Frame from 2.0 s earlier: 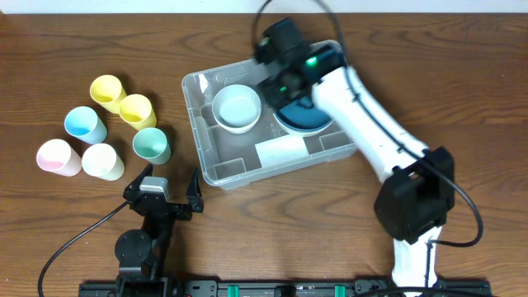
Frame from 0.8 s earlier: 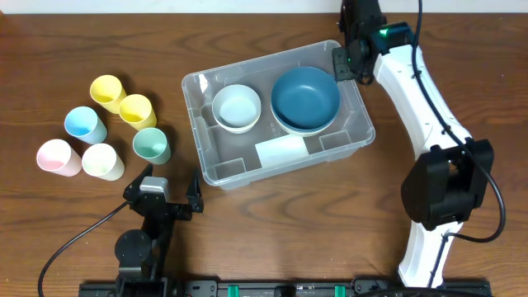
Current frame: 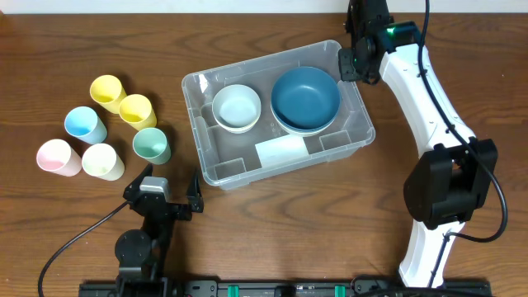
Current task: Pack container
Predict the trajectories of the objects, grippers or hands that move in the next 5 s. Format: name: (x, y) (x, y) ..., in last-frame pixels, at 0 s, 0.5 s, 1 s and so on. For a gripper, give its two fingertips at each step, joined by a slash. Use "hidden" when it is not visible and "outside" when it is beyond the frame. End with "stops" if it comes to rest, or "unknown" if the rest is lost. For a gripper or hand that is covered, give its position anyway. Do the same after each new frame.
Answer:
clear plastic bin: (277, 115) (277, 115) (276, 113) (274, 108) (275, 101) (284, 98) (292, 98) stops
robot's right gripper: (348, 70)/(358, 69) (343, 74)/(356, 72) (345, 81)/(346, 80) (346, 85)/(347, 85) (353, 86)/(354, 86) (363, 84)/(364, 84) (366, 79)/(367, 79) (359, 80)/(376, 78) (356, 32)/(393, 30) (460, 30)/(502, 56) (506, 50)/outside

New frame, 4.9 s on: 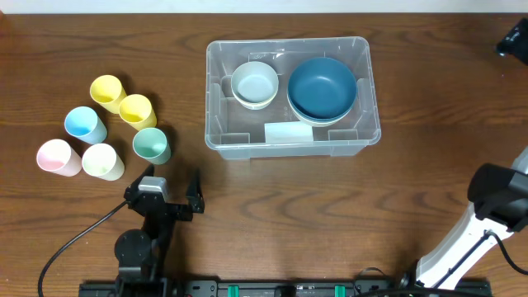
green cup: (152, 146) (152, 146) (152, 146) hidden (152, 146) (152, 146) (152, 146) (150, 148) (147, 142) (155, 98) (244, 85)
robot's left gripper: (155, 165)/(196, 169) (123, 171)/(172, 172) (133, 157)/(179, 155) (153, 137)/(188, 137) (158, 141)/(180, 141) (164, 145)/(175, 145) (167, 142)/(172, 142) (170, 144)/(171, 144) (163, 136)/(163, 136) (169, 100)/(170, 100) (259, 98)/(260, 99)

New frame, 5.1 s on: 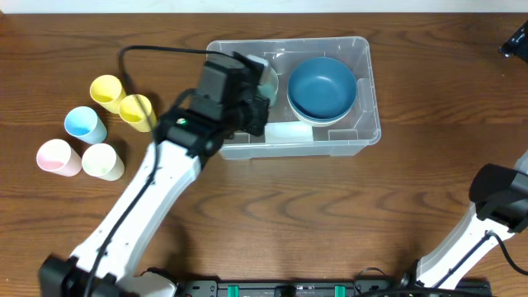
green cup: (262, 83) hidden hidden hidden hidden (285, 128) stops
robot's left gripper: (269, 100)/(269, 100) (292, 122)/(293, 123) (287, 130)/(288, 130) (289, 128)/(290, 128) (290, 132)/(291, 132) (286, 129)/(296, 134) (273, 114)/(284, 119) (143, 97)/(159, 96) (156, 108)/(169, 107) (138, 110)/(148, 109) (143, 113)/(152, 112)

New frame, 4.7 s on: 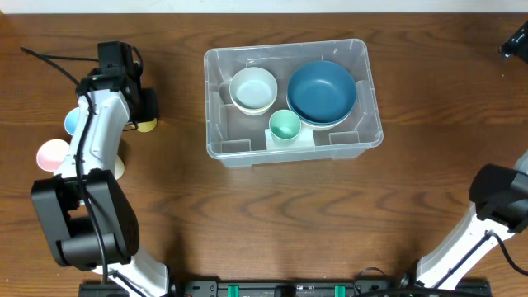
yellow cup: (138, 113) (138, 114) (138, 115) (138, 116) (138, 116) (138, 116) (161, 107) (191, 97) (220, 87) hidden hidden
robot's left gripper: (139, 111)/(148, 110) (145, 113)/(154, 112) (145, 110)/(154, 110) (142, 104)/(151, 103) (140, 102)/(149, 102) (146, 110)/(154, 110) (153, 116)/(154, 116) (167, 86)/(168, 86) (219, 86)/(220, 86) (289, 112)/(289, 112) (296, 125)/(296, 126)

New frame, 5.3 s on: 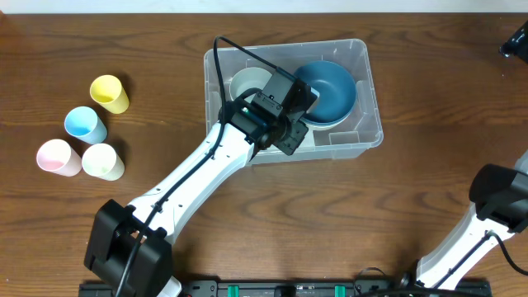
white cup: (103, 162) (103, 162) (103, 162) (104, 162) (106, 162) (120, 153) (143, 136) (191, 95) hidden hidden hidden
robot's left gripper: (290, 123)/(302, 132) (265, 101)/(286, 113) (118, 116)/(144, 109) (102, 150)/(124, 136) (115, 159)/(135, 147) (129, 156)/(129, 155) (158, 139)/(159, 138) (189, 87)/(190, 87) (282, 97)/(283, 97) (288, 116)/(289, 116) (291, 119)/(301, 124)

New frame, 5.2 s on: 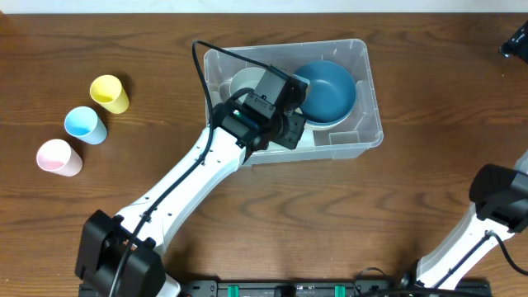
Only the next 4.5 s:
robot's left gripper: (290, 119)/(302, 125) (212, 82)/(228, 84) (92, 76)/(109, 70) (112, 70)/(131, 67) (121, 86)/(138, 84) (118, 92)/(128, 91) (123, 93)/(124, 93) (132, 74)/(133, 74) (167, 54)/(168, 54) (250, 102)/(250, 102)

